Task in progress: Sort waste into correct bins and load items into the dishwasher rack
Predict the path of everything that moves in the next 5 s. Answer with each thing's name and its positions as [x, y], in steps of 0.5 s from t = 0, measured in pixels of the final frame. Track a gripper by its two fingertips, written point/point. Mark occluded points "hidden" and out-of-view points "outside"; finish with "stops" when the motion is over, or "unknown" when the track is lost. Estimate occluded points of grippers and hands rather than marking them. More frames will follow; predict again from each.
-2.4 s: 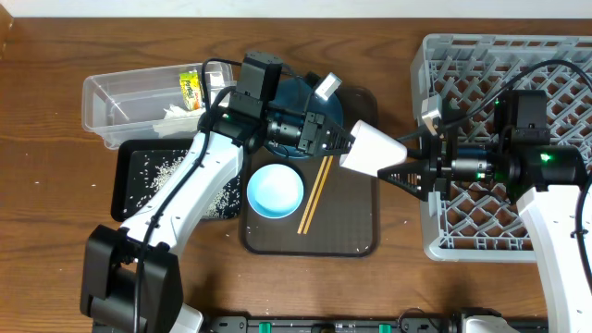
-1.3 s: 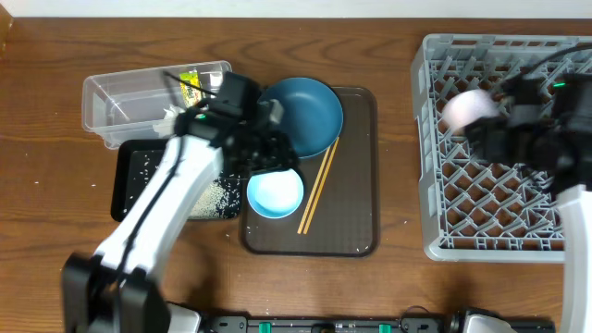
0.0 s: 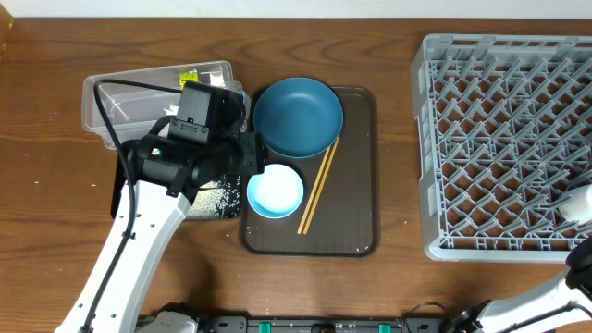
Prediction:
dark blue plate: [298, 117] [298, 117] [298, 117] [298, 117] [299, 117] [318, 99] [403, 60] [551, 33] [566, 57] [580, 81] [588, 95]
robot's left gripper: [245, 149]/[267, 148] [245, 150]/[267, 149] [230, 159]/[257, 158] [202, 176]/[231, 172] [200, 176]/[229, 172] [199, 176]/[229, 172] [200, 175]/[229, 170] stops
robot's right gripper: outside outside [534, 82]/[568, 104] [366, 88]/[402, 85] [339, 116]/[354, 116] [345, 112]/[345, 112] [473, 28]/[473, 28] outside outside outside outside

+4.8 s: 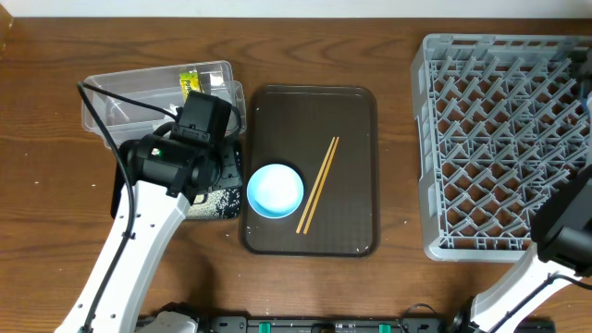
light blue bowl: [275, 191] [275, 191] [275, 191] [275, 191] [275, 191] [275, 191] [278, 191] [304, 150] hidden hidden [567, 128]
robot's left gripper: [201, 172]/[230, 166] [201, 172]/[230, 166] [201, 172]/[230, 166] [201, 172]/[230, 166] [186, 187]/[216, 180] [167, 193]/[197, 183] stops
robot's right gripper: outside outside [588, 102]/outside [541, 66]/[590, 62] [386, 103]/[418, 95] [302, 172]/[324, 161] [302, 186]/[305, 185] [337, 137]/[337, 137] [506, 81]/[506, 81] [579, 115]/[579, 115] [580, 130]/[580, 130]

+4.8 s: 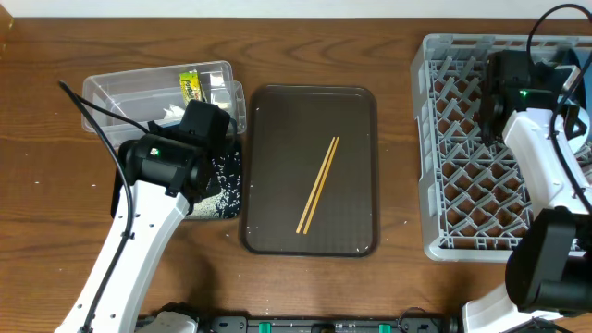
light blue bowl: [569, 128] [565, 127] [560, 127] [556, 127] [548, 132] [534, 133] [525, 134] hidden [523, 127] hidden hidden
robot's right gripper: [586, 129]/[586, 129] [574, 139]/[574, 139] [563, 135]/[563, 135] [572, 128]/[572, 128] [566, 135]/[566, 135] [537, 134]/[544, 133] [499, 146]/[542, 144] [492, 119]/[544, 127] [503, 150]/[503, 150] [533, 166]/[533, 166] [528, 143]/[532, 144]

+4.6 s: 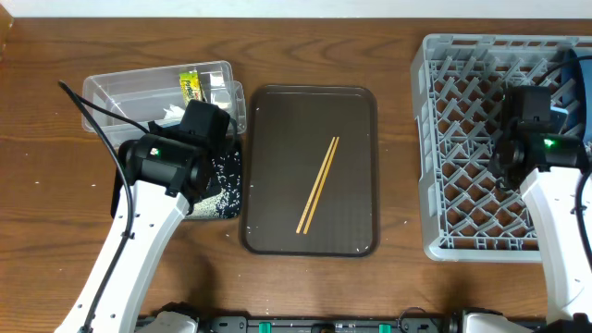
wooden chopstick: [315, 185] [315, 185] [315, 185] [315, 185] [315, 185] [315, 185] [315, 185] [309, 183] [293, 179] [280, 176] [282, 176]
wooden chopstick: [321, 185] [321, 185] [321, 185] [321, 185] [321, 185] [321, 185] [321, 185] [315, 184] [300, 181] [289, 179] [289, 179]
robot's left gripper: [167, 191]/[197, 181] [167, 191]/[197, 181] [167, 191]/[197, 181] [167, 191]/[197, 181] [165, 192]/[199, 180] [161, 194]/[197, 180] [151, 198]/[185, 181] [153, 197]/[187, 180] [153, 197]/[187, 180] [160, 194]/[193, 178] [160, 194]/[193, 178]
robot's right gripper: [533, 165]/[533, 165] [526, 139]/[529, 140] [496, 155]/[504, 156] [503, 143]/[514, 145] [476, 140]/[488, 142] [377, 146]/[393, 144] [326, 176]/[341, 173] [325, 181]/[339, 179] [299, 169]/[317, 166] [275, 158]/[275, 158] [263, 191]/[263, 191]

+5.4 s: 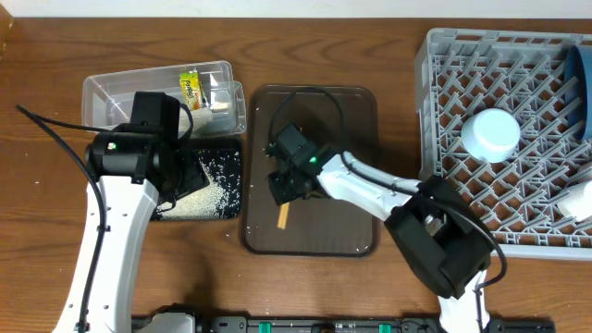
wooden chopstick: [289, 178] [319, 182] [347, 185] [358, 188] [359, 188] [359, 188] [359, 188] [381, 181] [408, 173] [435, 165] [442, 164]
wooden chopstick: [292, 179] [324, 183] [355, 187] [369, 189] stops
robot's right gripper: [282, 190]/[282, 190] [315, 181]/[315, 181] [339, 166]/[340, 166] [366, 189]/[367, 189] [360, 191]/[364, 191] [358, 196]/[364, 196] [360, 197]/[360, 197] [368, 180]/[368, 180] [437, 149]/[437, 149] [446, 158]/[452, 158] [418, 126]/[433, 125]

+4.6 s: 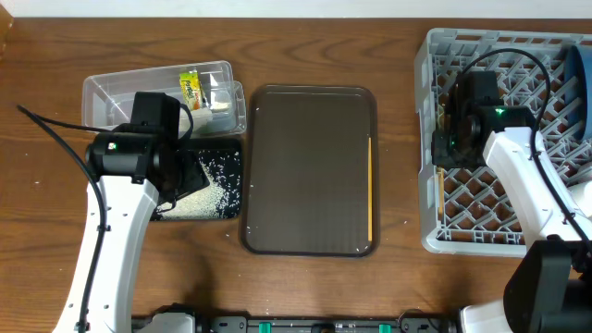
wooden chopstick: [370, 190] [370, 190] [370, 190] [369, 190] [369, 191] [410, 168] [448, 149] [443, 160] stops
robot's left gripper: [160, 195]/[194, 178] [160, 195]/[194, 178] [160, 195]/[194, 178] [160, 195]/[194, 178] [160, 195]/[194, 178] [160, 195]/[194, 178] [160, 195]/[194, 178] [176, 170]/[218, 157] [188, 193]/[231, 188] [152, 207]/[202, 194] [141, 215]/[193, 200]
robot's right gripper: [445, 157]/[453, 157] [400, 131]/[414, 129] [360, 178]/[370, 177] [363, 189]/[371, 189] [369, 189]/[369, 189] [423, 136]/[423, 136] [444, 145]/[452, 145] [448, 125]/[491, 133] [446, 151]/[494, 160] [440, 191]/[491, 192] [433, 230]/[482, 232]

